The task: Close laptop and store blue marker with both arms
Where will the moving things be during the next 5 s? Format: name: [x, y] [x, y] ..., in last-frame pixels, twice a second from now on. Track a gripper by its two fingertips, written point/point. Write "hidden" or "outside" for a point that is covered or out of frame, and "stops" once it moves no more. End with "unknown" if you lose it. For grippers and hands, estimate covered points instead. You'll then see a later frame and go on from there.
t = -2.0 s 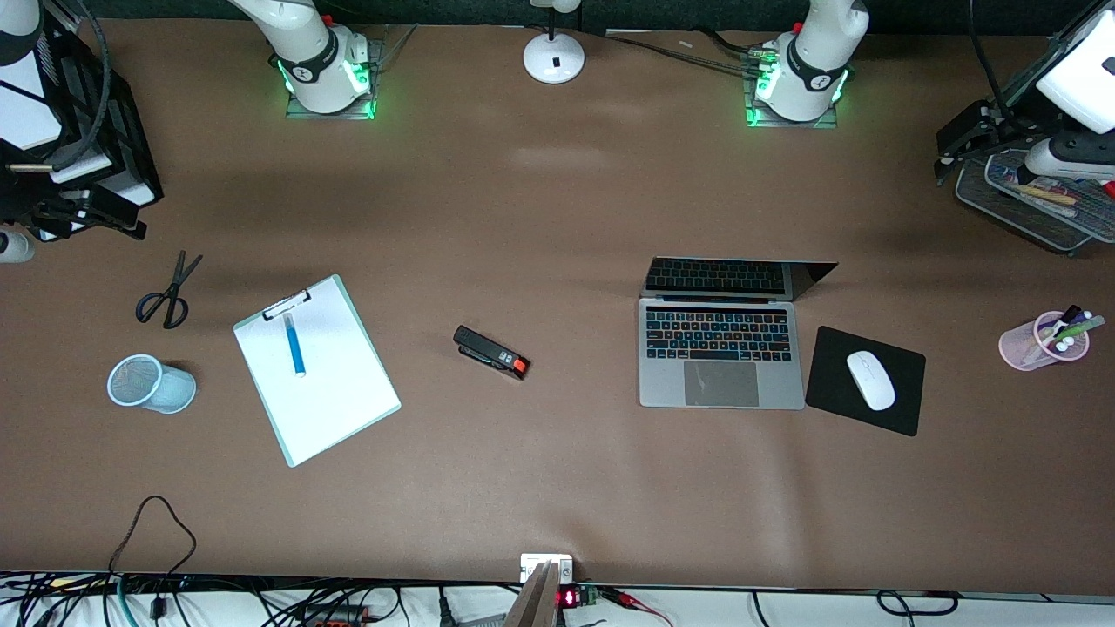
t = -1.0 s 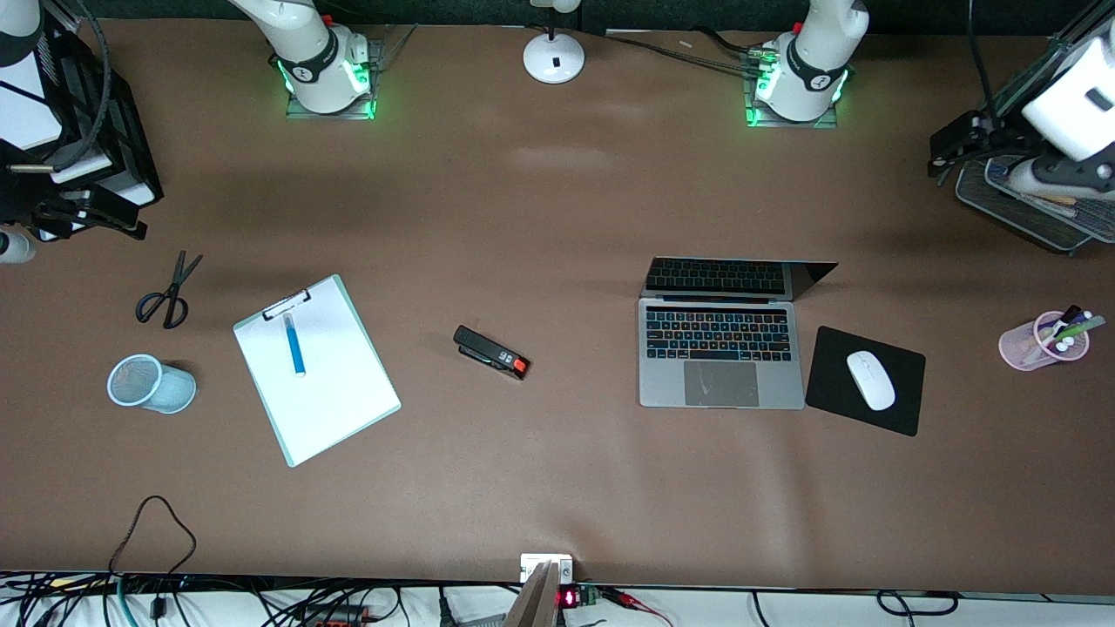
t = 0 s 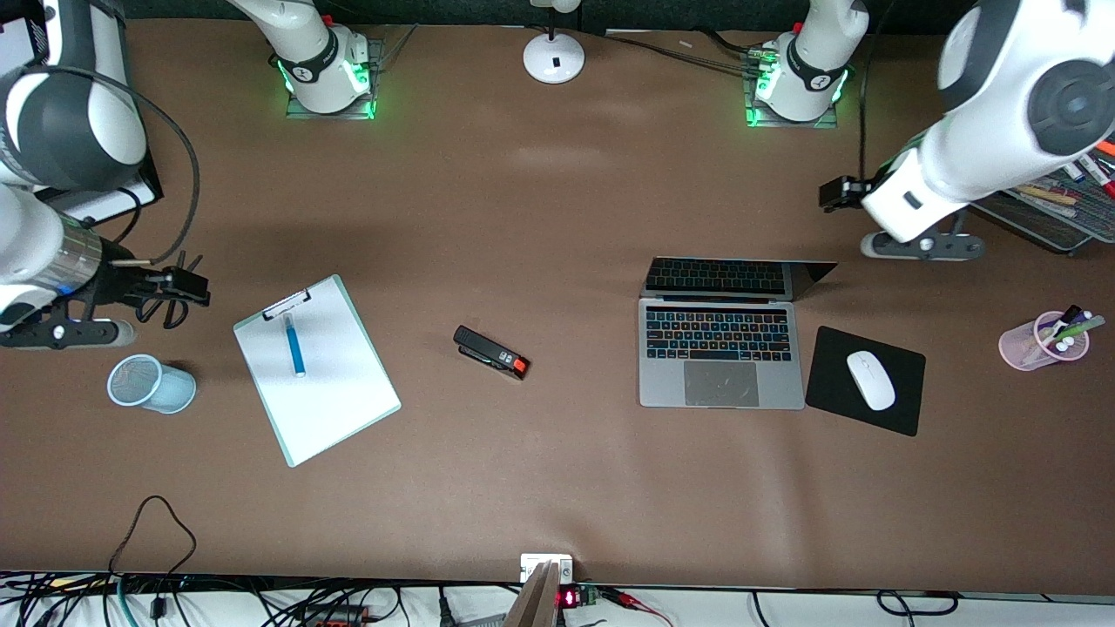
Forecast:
robot's left gripper: [829, 205]/[891, 207] [779, 213]/[836, 215] [752, 219]/[807, 224] [720, 247]/[771, 250] [717, 277]/[769, 281] [701, 312]/[752, 318] [687, 347]/[734, 354] [685, 367]/[731, 374] [687, 372]/[733, 379] [730, 380]/[782, 384] [820, 360]/[882, 365]
robot's right gripper: [141, 302]/[203, 300] [172, 331]/[231, 329] [209, 348]/[265, 342] [228, 360]/[280, 349] [243, 371]/[291, 355] [255, 374]/[302, 358] [265, 369]/[306, 355] [271, 367]/[304, 355] [275, 368]/[307, 356] stops

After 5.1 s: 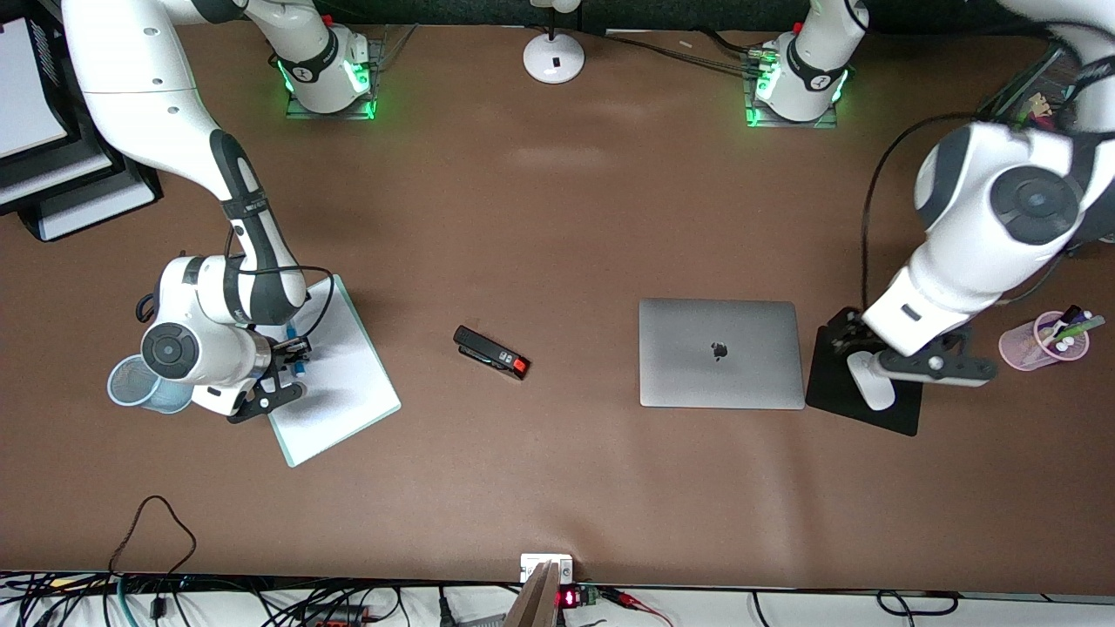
blue marker: [294, 345] [294, 345] [294, 345] [294, 346] [289, 351] [269, 364] [252, 342] [234, 318] [217, 294] [171, 288] [143, 294]
robot's left gripper: [838, 349]/[902, 354] [886, 286]/[961, 292] [905, 226]/[984, 231] [918, 195]/[1000, 204] [929, 179]/[1010, 189] [920, 170]/[999, 181] [916, 183]/[993, 194] [915, 184]/[989, 195] stops
robot's right gripper: [282, 366]/[303, 358] [283, 366]/[303, 358] [285, 365]/[303, 358] [290, 363]/[298, 360] [285, 371]/[293, 368] [263, 384]/[272, 381] [246, 361]/[255, 358] [232, 330]/[240, 327] [218, 311]/[222, 308] [169, 310]/[173, 307] [119, 313]/[123, 312]

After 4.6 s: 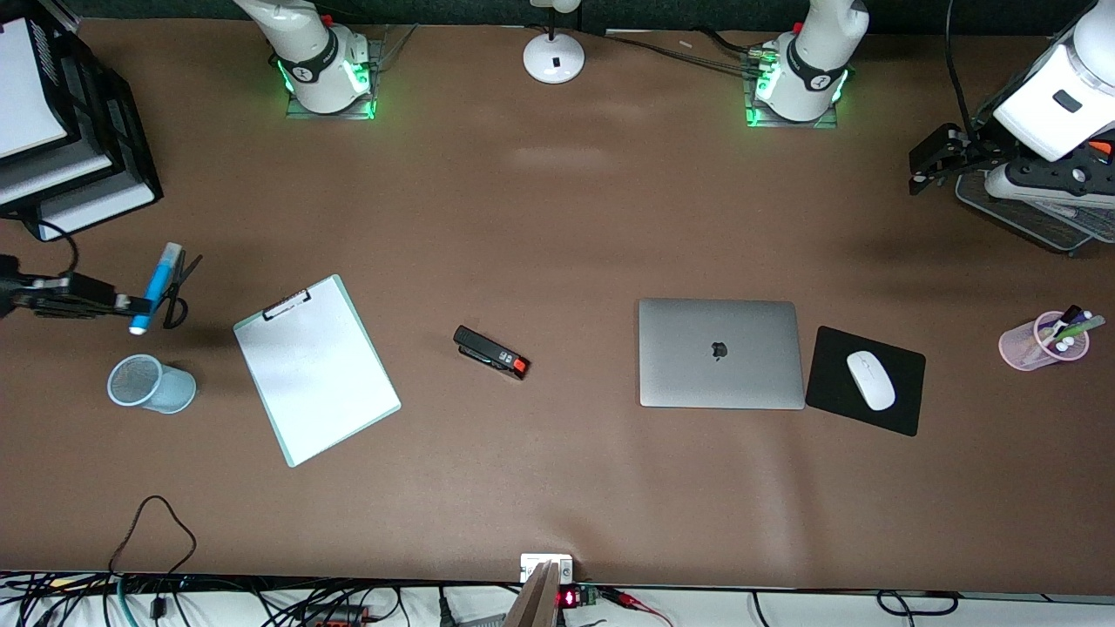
blue marker: [155, 289] [138, 296] [122, 306] [106, 323] [91, 342] [86, 354] stops
robot's left gripper: [914, 189]/[988, 196] [911, 192]/[985, 199] [911, 193]/[985, 200] [912, 195]/[986, 202] [912, 197]/[986, 203] [912, 198]/[986, 203] [913, 199]/[986, 201] [913, 201]/[986, 200] [916, 204]/[988, 199] [932, 217]/[1004, 210] [937, 209]/[1013, 203]
robot's right gripper: [148, 311]/[152, 309] [119, 316]/[122, 315] [119, 323]/[121, 321] [97, 344]/[101, 342] [79, 357]/[84, 355] [79, 375]/[85, 372] [81, 375]/[87, 371] [80, 375]/[85, 372] stops

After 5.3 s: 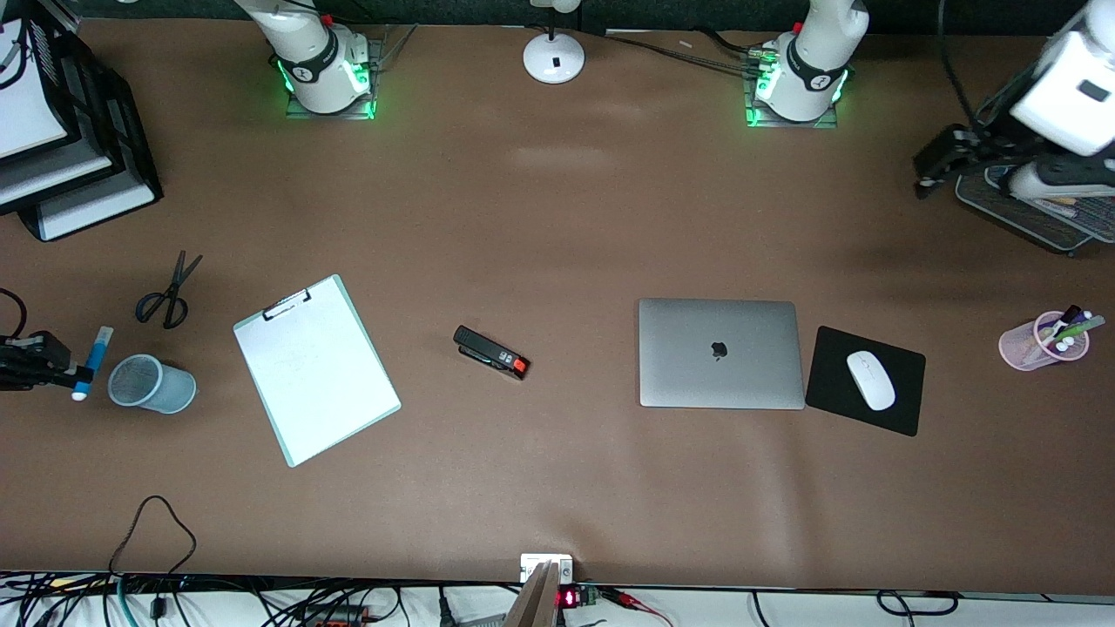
blue marker: [92, 364] [106, 369] [109, 375] [134, 367] [138, 365] [124, 366] [110, 365] [100, 363] [113, 366] [124, 368] [126, 370]
robot's left gripper: [919, 193]/[996, 189] [890, 177]/[970, 178] [888, 181]/[966, 182] [881, 196]/[957, 197] [886, 199]/[963, 199] [887, 205]/[964, 204] [884, 203]/[961, 202] [871, 198]/[947, 199] [862, 197]/[937, 199] [860, 199]/[934, 201] [845, 198]/[919, 202]
robot's right gripper: [86, 382]/[94, 378] [97, 386]/[106, 379] [110, 386]/[118, 376] [145, 374]/[150, 363] [151, 373]/[154, 362] [135, 380]/[138, 369] [124, 372]/[127, 362] [101, 365]/[105, 355] [124, 372]/[128, 361] stops

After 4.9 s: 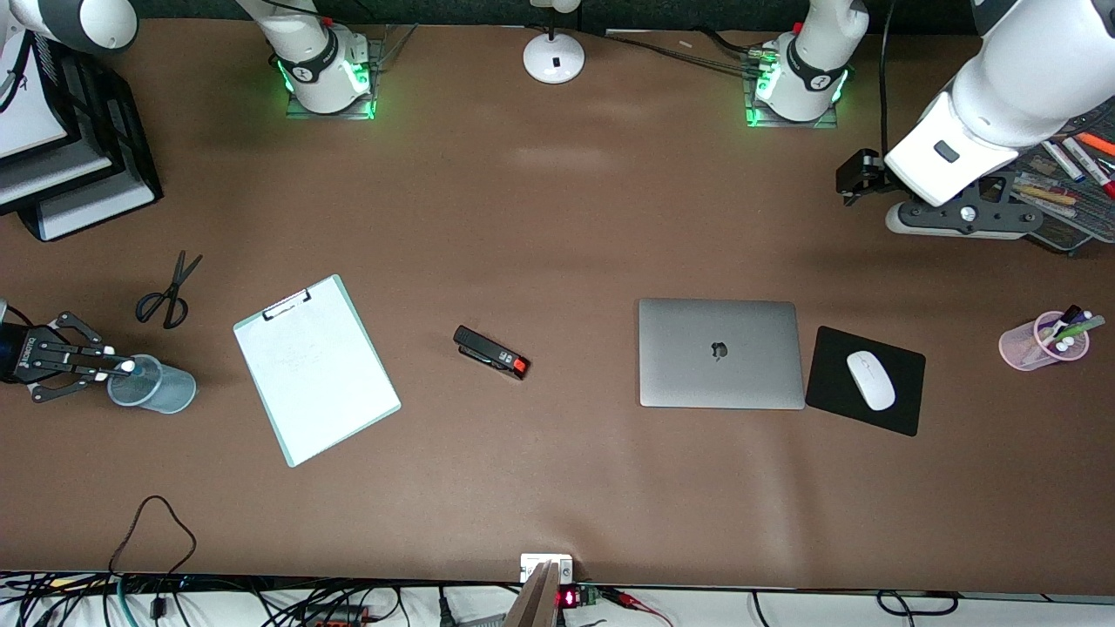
blue marker: [127, 369] [127, 372] [133, 375] [139, 378] [145, 381] [151, 383] [158, 383] stops
robot's left gripper: [849, 199]/[923, 202] [836, 195]/[910, 199] [833, 193]/[907, 196] [830, 194]/[902, 198] [830, 199]/[902, 203] [837, 203]/[910, 204] [845, 203]/[922, 203] [872, 226]/[949, 223] [888, 239]/[963, 236] [905, 250]/[981, 253] [907, 258]/[984, 262]
robot's right gripper: [133, 373]/[136, 363] [127, 379]/[130, 369] [135, 379]/[138, 370] [141, 385]/[144, 376] [145, 392]/[148, 384] [147, 393]/[150, 384] [133, 401]/[148, 367] [69, 405]/[97, 350] [44, 392]/[80, 334] [81, 363]/[130, 317] [93, 329]/[151, 308]

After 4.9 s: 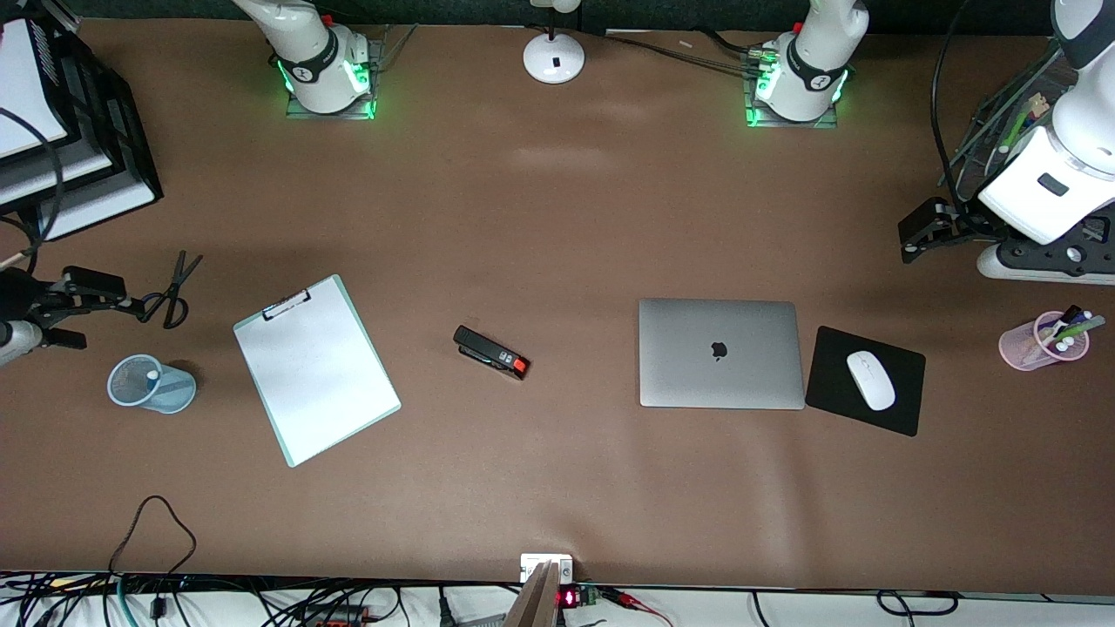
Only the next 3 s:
robot's left gripper: [906, 257]/[984, 261] [910, 259]/[987, 263] [914, 260]/[992, 263] [913, 261]/[991, 264] [897, 263]/[972, 268] [840, 296]/[904, 305] [838, 302]/[903, 311]
robot's right gripper: [87, 340]/[142, 311] [121, 301]/[186, 297] [84, 299]/[151, 301] [94, 285]/[160, 285] [77, 272]/[145, 273] [81, 263]/[149, 263] [82, 262]/[149, 262]

